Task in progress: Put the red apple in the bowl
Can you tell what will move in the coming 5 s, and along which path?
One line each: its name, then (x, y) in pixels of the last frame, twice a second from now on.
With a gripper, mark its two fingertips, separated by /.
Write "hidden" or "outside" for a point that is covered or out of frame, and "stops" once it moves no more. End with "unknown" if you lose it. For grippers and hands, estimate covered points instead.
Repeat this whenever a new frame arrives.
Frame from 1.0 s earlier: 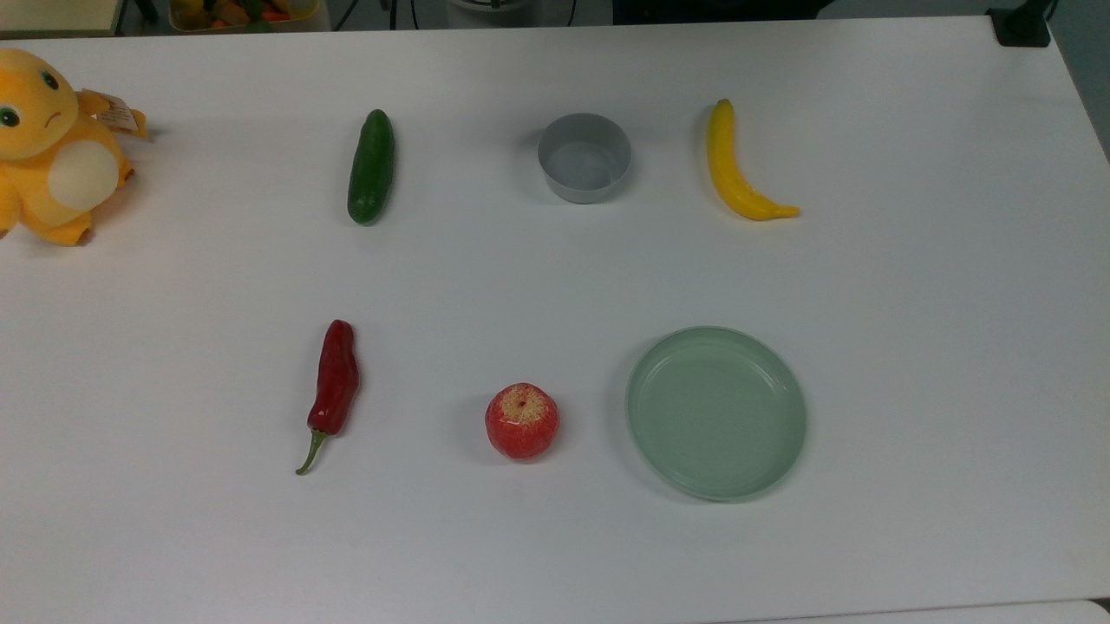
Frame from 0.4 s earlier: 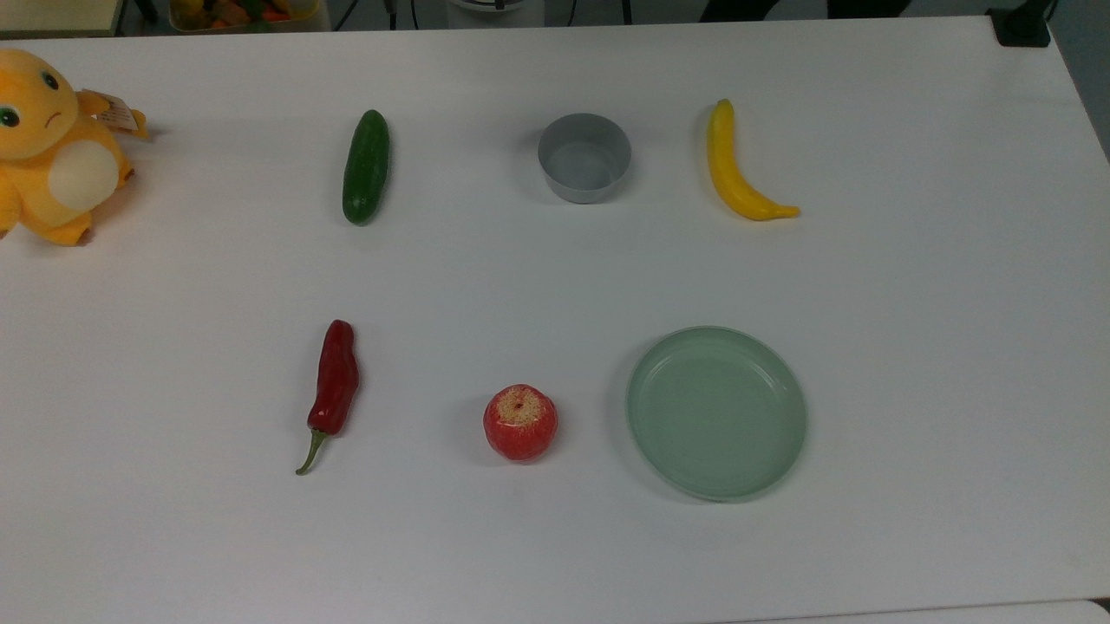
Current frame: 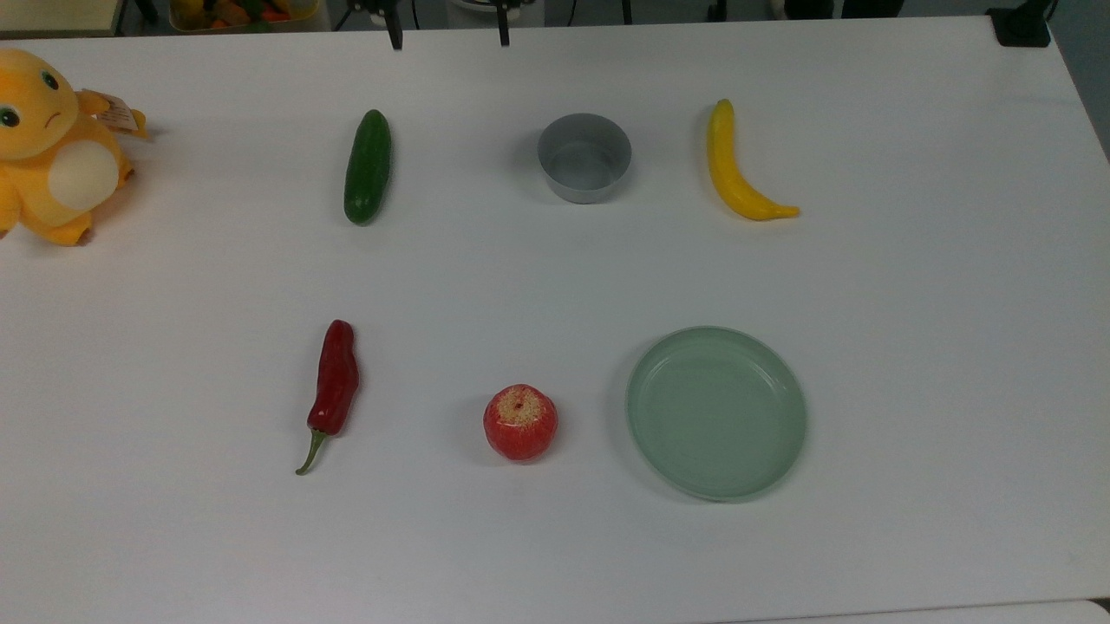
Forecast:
red apple: (520, 423) (520, 423) (520, 423) (520, 423) (520, 423) (519, 424) (516, 428) (520, 426) (519, 409) (510, 309) (501, 152)
gripper: (403, 47)/(500, 43) (408, 158)/(504, 154) (405, 236)/(502, 234) (436, 324)/(529, 321) (450, 379)/(538, 374) (473, 414)/(556, 411) (476, 428)/(555, 424) (486, 432)/(552, 428) (486, 428)/(554, 424) (467, 327)/(546, 331) (456, 150)/(536, 157)

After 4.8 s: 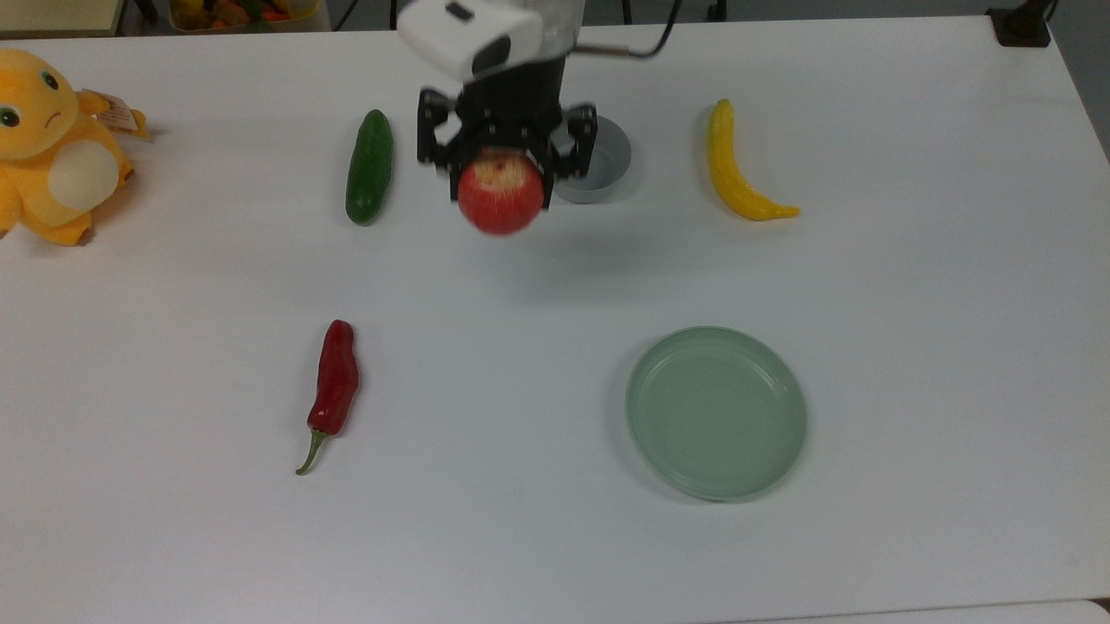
red apple: (499, 192) (506, 74) (528, 90) (580, 123) (600, 144) (596, 150) stops
gripper: (458, 203)/(538, 209) (469, 75)/(542, 78) (492, 85)/(555, 85) (549, 122)/(607, 115) (572, 148)/(629, 140) (568, 150)/(626, 142) (560, 149)/(628, 141) (537, 86)/(619, 85) outside outside (411, 11)/(509, 1)

